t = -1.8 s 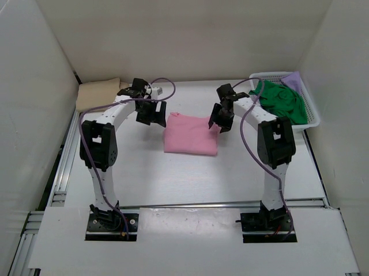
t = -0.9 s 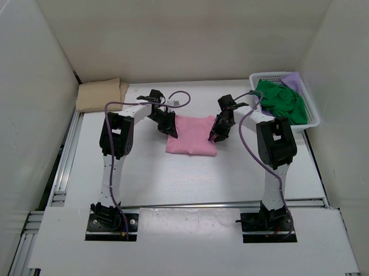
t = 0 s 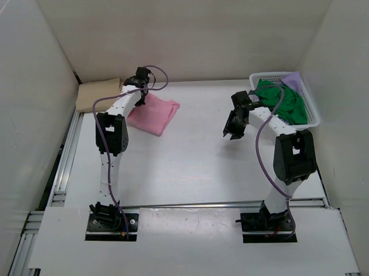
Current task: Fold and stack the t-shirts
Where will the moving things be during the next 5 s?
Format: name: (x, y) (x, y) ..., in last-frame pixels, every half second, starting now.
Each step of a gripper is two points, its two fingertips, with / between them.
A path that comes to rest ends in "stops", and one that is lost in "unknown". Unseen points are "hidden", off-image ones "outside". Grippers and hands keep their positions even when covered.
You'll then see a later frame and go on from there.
pink t-shirt: (151, 114) (128, 97) (114, 93) (107, 94) stops
green t-shirt: (282, 102) (282, 102) (282, 102) (282, 102) (282, 102) (281, 101) (290, 82) (243, 97) (191, 130) (173, 151) (170, 152)
robot's left gripper: (132, 106)/(132, 106) (115, 85)/(115, 85) (95, 84)/(95, 84) (75, 88)/(89, 84) (74, 95)/(90, 91) (95, 86)/(115, 85) (103, 107)/(122, 106) (96, 122)/(116, 121) (102, 134)/(121, 134) (123, 166)/(139, 173) (133, 177)/(133, 177)
robot's right gripper: (225, 136)/(230, 138) (229, 140)/(234, 142) (230, 143)/(236, 146) (230, 141)/(237, 143) (247, 92)/(259, 99) (270, 97)/(278, 106) (290, 82)/(290, 82) (276, 41)/(276, 41) (207, 125)/(222, 130) (208, 145)/(222, 149) (212, 149)/(212, 149)

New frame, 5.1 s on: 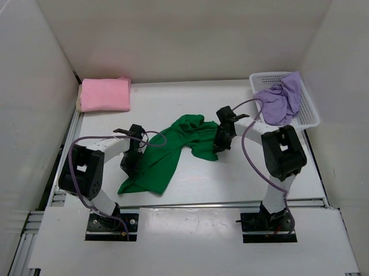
green t-shirt: (170, 152) (175, 152) (174, 153) (173, 153) (176, 133) (182, 112) (181, 137) (181, 146) (179, 146) (179, 146) (177, 136)
robot's left gripper: (131, 176)/(131, 176) (102, 124)/(118, 125) (114, 153)/(119, 153) (124, 146)/(131, 146) (127, 143)/(127, 143) (97, 80)/(97, 80) (111, 164)/(123, 162) (115, 157)/(126, 156) (118, 153)/(127, 153) (120, 158)/(126, 157) (122, 156)/(122, 156)
robot's right gripper: (214, 152)/(214, 152) (235, 163)/(235, 163) (229, 169)/(229, 169) (228, 167)/(228, 167) (228, 153)/(228, 153) (251, 88)/(251, 88) (233, 177)/(233, 177) (235, 176)/(235, 176) (237, 175)/(237, 175) stops

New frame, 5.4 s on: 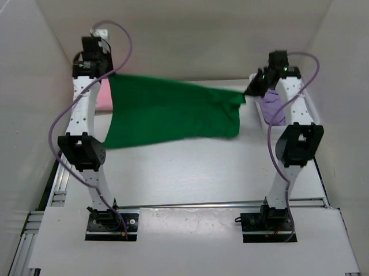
green t-shirt: (170, 110) (193, 100) (186, 140) (186, 141) (185, 137) (184, 135) (184, 132) (184, 132) (184, 132) (183, 142) (181, 159)
robot's left gripper: (109, 72)/(109, 72) (106, 91)/(106, 91) (116, 158)/(116, 158) (116, 160)/(116, 160) (117, 148)/(117, 148) (118, 148)/(118, 148) (110, 146)/(125, 147) (105, 156)/(122, 155) (112, 158)/(127, 157) (118, 157)/(118, 157) (107, 186)/(107, 186)
robot's right gripper: (244, 94)/(244, 94) (260, 105)/(260, 105) (243, 174)/(243, 174) (242, 169)/(242, 169) (239, 149)/(239, 149) (238, 140)/(238, 140) (235, 129)/(243, 132) (242, 149)/(252, 154) (243, 154)/(251, 160) (248, 159)/(248, 159) (249, 185)/(249, 185)

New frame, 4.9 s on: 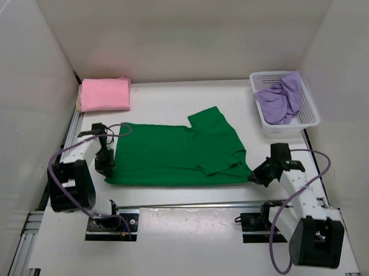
green t-shirt: (182, 152) (180, 162) (179, 164) (179, 164) (179, 165) (178, 167) (177, 172) (177, 176) stops
robot's left gripper: (109, 177)/(109, 177) (94, 190)/(110, 188) (95, 152)/(110, 150) (106, 131)/(120, 129) (112, 137)/(123, 136) (118, 142)/(118, 142) (110, 148)/(110, 148) (111, 165)/(111, 165) (104, 171)/(116, 171) (105, 176)/(118, 176) (104, 176)/(117, 177)
robot's right gripper: (250, 179)/(250, 179) (251, 183)/(257, 191) (233, 139)/(243, 143) (211, 112)/(220, 116) (208, 117)/(211, 118) (212, 132)/(212, 132) (226, 154)/(226, 154) (231, 165)/(231, 165) (230, 167)/(230, 167) (231, 168)/(231, 168) (235, 168)/(235, 168)

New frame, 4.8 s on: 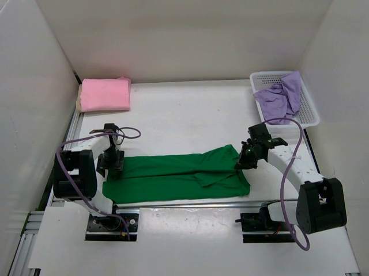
robot's left gripper: (105, 176)/(117, 177) (98, 156)/(117, 156) (179, 140)/(190, 147) (200, 162)/(208, 169) (205, 167)/(206, 167) (203, 162)/(209, 168) (207, 163)/(208, 164) (206, 165)/(206, 165) (201, 160)/(201, 160) (199, 162)/(199, 162) (197, 156)/(197, 156)
robot's right gripper: (236, 167)/(236, 167) (230, 171)/(230, 171) (229, 178)/(229, 178) (229, 178)/(229, 178) (230, 177)/(230, 177) (230, 177)/(230, 177) (230, 177)/(230, 177) (232, 173)/(232, 173) (233, 169)/(233, 169) (231, 166)/(231, 166) (230, 159)/(230, 159)

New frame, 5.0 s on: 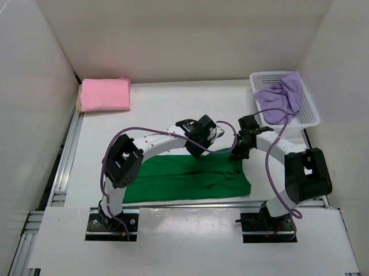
green t-shirt: (178, 177) (178, 177) (178, 177) (178, 177) (178, 177) (179, 177) (180, 176) (173, 160) (172, 147) (171, 143) (174, 138)
robot's left gripper: (197, 157)/(197, 157) (189, 154)/(196, 162) (180, 145)/(190, 153) (198, 156)/(205, 163) (193, 152)/(201, 160) (190, 140)/(201, 150) (108, 167)/(124, 171) (87, 166)/(104, 163) (88, 169)/(105, 165) (97, 164)/(115, 161) (112, 160)/(129, 161)
robot's right gripper: (230, 159)/(230, 159) (231, 156)/(237, 158) (234, 157)/(235, 158) (229, 171)/(229, 171) (230, 172)/(230, 172) (236, 165)/(236, 165) (234, 165)/(236, 165) (219, 141)/(219, 141) (208, 99)/(210, 100) (204, 123)/(206, 125) (201, 97)/(204, 101)

